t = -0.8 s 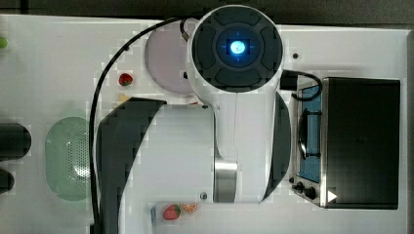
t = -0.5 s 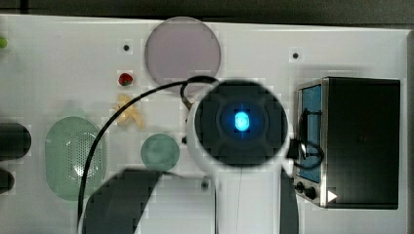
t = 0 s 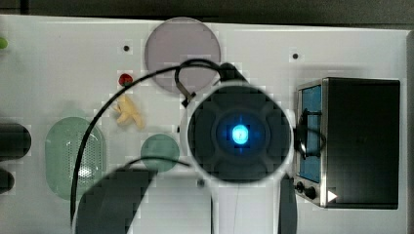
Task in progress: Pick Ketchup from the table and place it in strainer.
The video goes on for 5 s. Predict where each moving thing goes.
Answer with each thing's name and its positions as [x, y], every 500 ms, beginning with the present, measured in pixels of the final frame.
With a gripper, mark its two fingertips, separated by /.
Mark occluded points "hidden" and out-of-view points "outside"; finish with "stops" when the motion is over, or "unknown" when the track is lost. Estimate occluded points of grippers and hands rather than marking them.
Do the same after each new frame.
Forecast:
red ketchup bottle: hidden hidden hidden hidden [197, 129] [198, 128] [198, 129] [198, 130] [176, 133] [132, 143] [88, 152]
gripper: [232, 149]/[200, 113] [227, 132]/[193, 118] [220, 128]/[187, 130] [217, 137]/[187, 141] [214, 139]/[187, 143] [214, 140]/[190, 143] [209, 138]/[191, 141] [216, 152]/[195, 155] [204, 134]/[178, 138] [146, 154]/[122, 157] [89, 164]/[65, 165]

